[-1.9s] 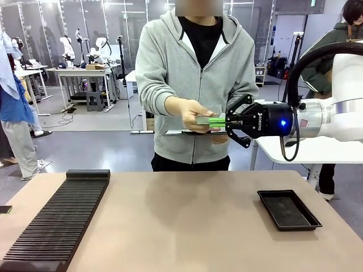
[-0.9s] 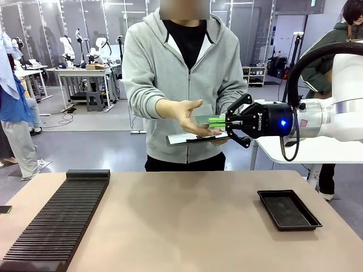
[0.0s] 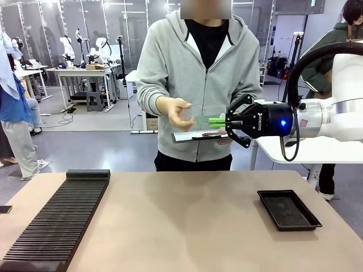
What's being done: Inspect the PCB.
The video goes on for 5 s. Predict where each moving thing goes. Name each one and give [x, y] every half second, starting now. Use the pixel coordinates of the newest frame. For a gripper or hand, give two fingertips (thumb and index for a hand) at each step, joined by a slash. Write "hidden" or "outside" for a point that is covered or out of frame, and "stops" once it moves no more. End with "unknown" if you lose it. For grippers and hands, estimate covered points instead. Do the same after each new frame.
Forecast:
green circuit board: [208, 120] [208, 120] [236, 138] [271, 161] [278, 170] [285, 179] [289, 187] [279, 196] [279, 197] [280, 199] [281, 201]
black clipboard with paper: [204, 136] [199, 132] [195, 131] [192, 131] [192, 129] [191, 127] [191, 126] [192, 126] [191, 125] [196, 126] [202, 129]
red pen: [214, 134] [205, 129] [189, 115] [172, 97] [177, 102] [182, 106] [186, 110] [185, 111] [176, 110] stops
hand on the left: [191, 105]/[194, 119] [197, 121]/[203, 123] [188, 111]/[191, 112] [175, 94]/[173, 97] [179, 99]/[180, 102] [183, 105]/[187, 107] [186, 110]/[192, 110] [184, 110]/[190, 110] [175, 110]/[182, 110] [180, 112]/[186, 113] [178, 110]/[184, 113]
hand on the right: [222, 131]/[216, 141] [220, 129]/[212, 137] [213, 127]/[208, 136] [206, 126]/[202, 136] [206, 125]/[201, 134] [205, 124]/[200, 132] [205, 122]/[200, 130] [206, 122]/[200, 130] [205, 121]/[199, 129] [210, 123]/[205, 131] [216, 125]/[211, 133]
robot's right gripper: [208, 123]/[208, 122] [208, 123]/[208, 122] [219, 132]/[219, 131] [272, 168]/[272, 167] [290, 189]/[290, 188] [293, 197]/[292, 197] [293, 197]/[292, 196] [283, 206]/[282, 205] [282, 206]/[281, 206] [282, 210]/[282, 210] [284, 213]/[279, 209]

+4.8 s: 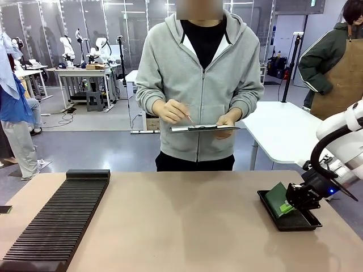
green circuit board: [280, 200] [282, 204] [284, 207] stops
black clipboard with paper: [204, 129] [201, 129] [197, 130] [190, 129] [180, 127] [174, 125] [181, 125] [187, 124] [192, 124] [192, 125] [181, 125]
red pen: [184, 113] [170, 109] [156, 104] [153, 104] [157, 108] [161, 111] hidden hidden hidden hidden hidden
hand on the left: [183, 113]/[189, 114] [170, 107]/[175, 110] [158, 100]/[161, 106] [157, 102]/[157, 107] [164, 108]/[161, 110] [168, 114]/[163, 115] [166, 116]/[163, 124] [163, 118]/[163, 133] [163, 120]/[169, 134] [162, 123]/[175, 130] [151, 122]/[165, 129]
hand on the right: [218, 125]/[213, 133] [214, 125]/[208, 133] [211, 125]/[204, 133] [205, 123]/[198, 131] [198, 120]/[189, 129] [193, 118]/[184, 128] [199, 119]/[190, 128] [205, 120]/[196, 128] [209, 121]/[200, 129] [210, 121]/[200, 129] [199, 121]/[191, 129]
robot's right gripper: [283, 212]/[281, 210] [289, 213]/[279, 206] [303, 211]/[284, 202] [310, 207]/[287, 200] [311, 207]/[288, 200] [311, 207]/[288, 200] [311, 207]/[288, 200] [314, 197]/[294, 184] [333, 200]/[322, 174] [355, 200]/[358, 165] [354, 202]/[357, 167]

